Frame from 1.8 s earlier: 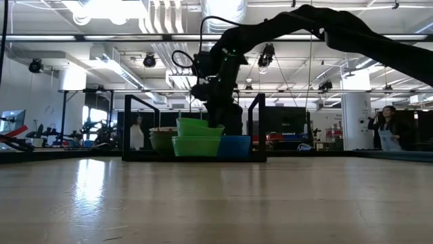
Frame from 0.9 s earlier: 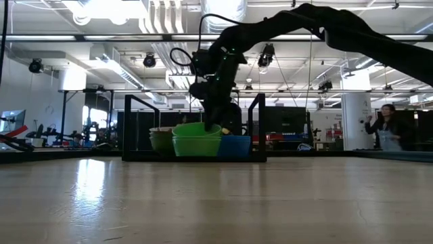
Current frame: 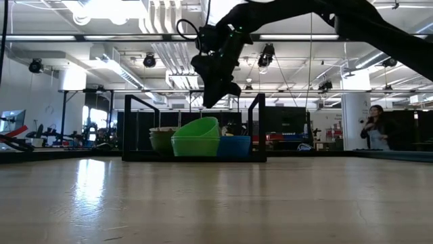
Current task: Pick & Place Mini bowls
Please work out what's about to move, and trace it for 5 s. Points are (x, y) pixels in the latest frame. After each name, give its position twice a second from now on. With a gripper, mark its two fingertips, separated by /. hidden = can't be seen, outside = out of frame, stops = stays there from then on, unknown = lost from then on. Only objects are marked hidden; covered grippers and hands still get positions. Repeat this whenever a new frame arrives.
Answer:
bright green mini bowl: (198, 134) (197, 136) (196, 141) stops
right gripper: (206, 108)/(209, 108) (204, 121)/(207, 121) (206, 108)/(208, 108) (209, 45)/(211, 45) outside outside outside outside outside outside outside

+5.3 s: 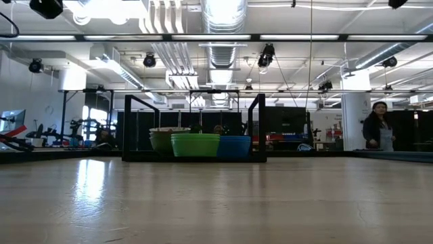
left gripper: outside outside (93, 13)/(95, 13) (97, 26)/(99, 26) (97, 27)/(99, 27) (97, 30)/(99, 30) stops
right gripper: outside outside outside outside (359, 13)/(361, 13) (354, 30)/(356, 30) (354, 37)/(356, 37) stops

